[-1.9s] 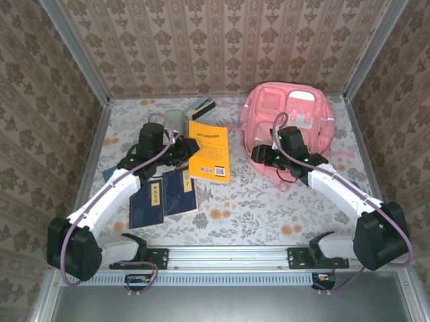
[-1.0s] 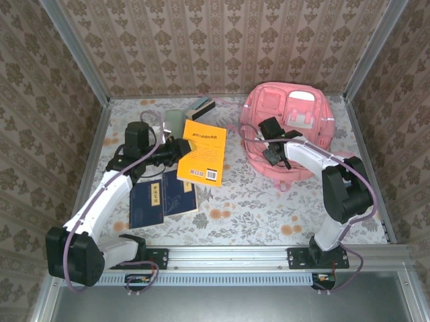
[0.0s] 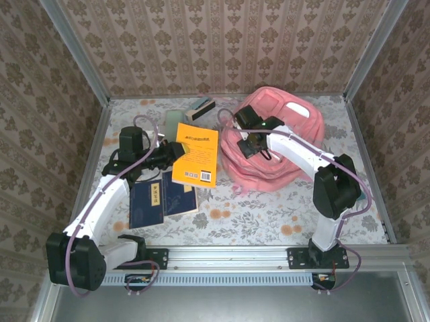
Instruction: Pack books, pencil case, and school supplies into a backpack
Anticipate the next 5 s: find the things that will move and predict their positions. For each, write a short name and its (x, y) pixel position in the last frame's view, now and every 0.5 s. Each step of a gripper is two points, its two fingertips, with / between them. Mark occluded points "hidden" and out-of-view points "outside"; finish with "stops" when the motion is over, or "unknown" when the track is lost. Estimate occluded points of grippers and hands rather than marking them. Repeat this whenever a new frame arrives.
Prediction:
yellow book: (196, 155) (194, 159) (226, 144) hidden hidden (254, 148) hidden hidden hidden hidden hidden
pink backpack: (272, 139) (258, 145) (261, 142) (266, 146) (269, 148) (269, 149) (268, 151) stops
robot's left gripper: (188, 150)/(189, 149) (186, 155)/(187, 153) (220, 140)/(221, 139) (247, 127)/(248, 126) (263, 140)/(269, 134) (232, 145)/(245, 132) (180, 162)/(197, 151) (154, 186)/(172, 174) (155, 190)/(172, 178) (166, 191)/(181, 180) (153, 189)/(168, 175)
robot's right gripper: (249, 144)/(250, 144) (240, 126)/(241, 126) (244, 117)/(245, 117) (243, 116)/(243, 116) (250, 117)/(251, 117) (252, 119)/(252, 119) (241, 134)/(249, 134) (212, 156)/(217, 155) (190, 187)/(192, 187) (199, 185)/(202, 184) (179, 174)/(179, 174)

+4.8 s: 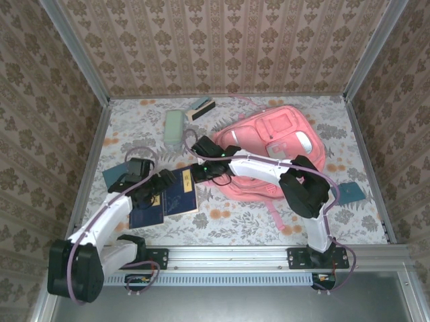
navy book with yellow label: (180, 192) (186, 191) (192, 190) (193, 190) (193, 191) (195, 191) (195, 190) (197, 185) (196, 183) (191, 181) (189, 178)
robot's left gripper: (157, 191)/(172, 178) (156, 190)/(170, 176) (173, 191)/(184, 181) (178, 193)/(188, 185) (178, 194)/(188, 187) (178, 194)/(188, 187) (178, 194)/(189, 187) (188, 184)/(194, 177) (191, 186)/(194, 184) (188, 182)/(190, 181) (187, 181)/(189, 180)
robot's right gripper: (192, 175)/(193, 175) (184, 184)/(185, 184) (196, 182)/(199, 181) (202, 184)/(208, 182) (199, 187)/(206, 185) (202, 187)/(209, 185) (203, 190)/(211, 187) (202, 188)/(208, 187) (201, 187)/(208, 185) (220, 157)/(230, 154) (231, 159)/(241, 155)

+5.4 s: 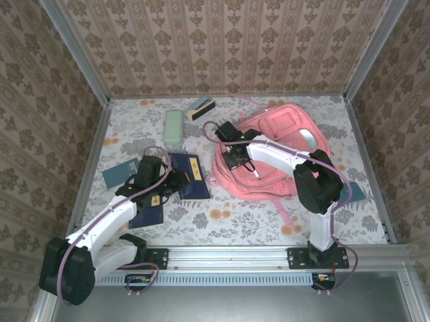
pink backpack: (271, 152) (269, 151) (266, 151) (266, 151) (267, 151) (269, 151) (266, 153) (262, 156) stops
navy book with yellow label: (189, 176) (202, 161) hidden hidden hidden hidden hidden hidden hidden hidden hidden
navy book with yellow label: (146, 204) (146, 204) (146, 204) (146, 204) (146, 204) (146, 204) (146, 204) (146, 204) (150, 202) (165, 192) (169, 191)
robot's left gripper: (188, 179)/(189, 178) (196, 161)/(197, 160) (236, 148)/(237, 147) (250, 157)/(258, 152) (250, 159)/(257, 155) (260, 158)/(267, 154) (217, 171)/(232, 164) (170, 179)/(185, 170) (144, 212)/(157, 199) (170, 197)/(180, 184) (162, 196)/(173, 182)
robot's right gripper: (235, 157)/(235, 157) (245, 128)/(246, 128) (246, 121)/(246, 121) (246, 121)/(247, 121) (249, 122)/(250, 122) (249, 125)/(249, 125) (239, 135)/(241, 134) (232, 145)/(238, 144) (204, 161)/(213, 157) (196, 162)/(206, 158) (184, 173)/(193, 170)

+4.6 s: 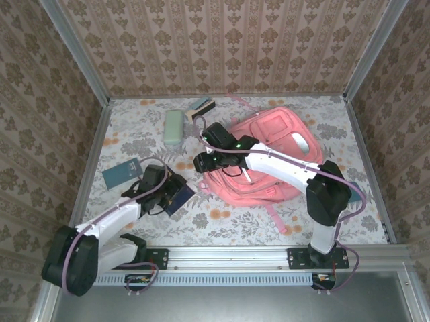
navy book with yellow label: (169, 191) (169, 191) (169, 191) (168, 189) (167, 187) (167, 186) (166, 185) (165, 183) (175, 173) (192, 159) (210, 149)
robot's left gripper: (174, 195)/(184, 181) (159, 200)/(169, 187) (156, 209)/(166, 197) (157, 207)/(166, 197) (158, 206)/(165, 198) (165, 193)/(170, 187) (167, 191)/(168, 190) (167, 189)/(168, 187) (168, 186)/(170, 185) (186, 169)/(187, 168) (228, 154)/(229, 153)
robot's right gripper: (195, 163)/(205, 160) (181, 175)/(189, 172) (178, 183)/(185, 179) (173, 189)/(179, 185) (173, 190)/(179, 186) (174, 189)/(180, 185) (178, 185)/(187, 180) (218, 162)/(229, 157) (227, 160)/(227, 160) (231, 136)/(232, 136) (241, 124)/(242, 124)

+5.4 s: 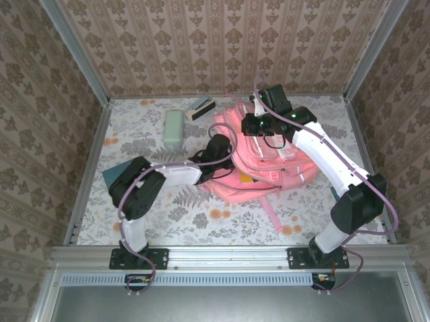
small teal notebook: (122, 173) (122, 173) (122, 173) (122, 173) (122, 173) (122, 173) (125, 173) (146, 176) (166, 178) (180, 179) (180, 179)
robot's left gripper: (252, 152)/(253, 151) (247, 161)/(256, 155) (259, 154)/(265, 151) (231, 162)/(243, 157) (172, 158)/(187, 149) (133, 165)/(146, 152) (125, 169)/(136, 156) (164, 166)/(176, 155) (173, 174)/(186, 162) (157, 190)/(169, 177) (159, 193)/(170, 180)
robot's right gripper: (242, 124)/(242, 124) (246, 123)/(247, 123) (247, 123)/(248, 123) (245, 131)/(245, 131) (234, 149)/(239, 148) (219, 156)/(232, 152) (210, 159)/(226, 154) (205, 159)/(226, 152) (198, 158)/(218, 154) (185, 166)/(193, 163) (184, 166)/(194, 163)

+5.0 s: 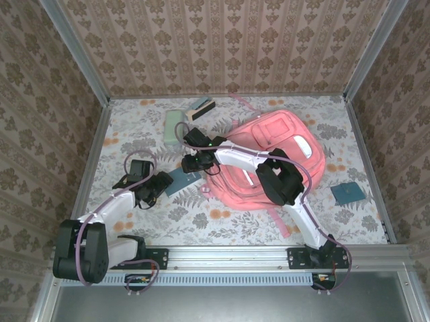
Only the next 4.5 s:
small teal notebook: (180, 179) (180, 179) (180, 179) (179, 180) (179, 180) (180, 178) (181, 177) (176, 175) (175, 173) (174, 170)
robot's left gripper: (159, 193)/(170, 180) (160, 193)/(170, 182) (162, 190)/(171, 181) (165, 190)/(174, 180) (166, 190)/(173, 182) (167, 189)/(173, 182) (170, 183)/(174, 177) (173, 174)/(175, 171) (171, 171)/(173, 169) (171, 168)/(172, 166)
robot's right gripper: (185, 166)/(194, 163) (186, 167)/(196, 164) (185, 168)/(194, 166) (182, 170)/(192, 168) (183, 171)/(191, 169) (183, 170)/(191, 169) (186, 170)/(194, 168) (181, 173)/(190, 171) (195, 163)/(207, 158) (224, 168)/(236, 162)

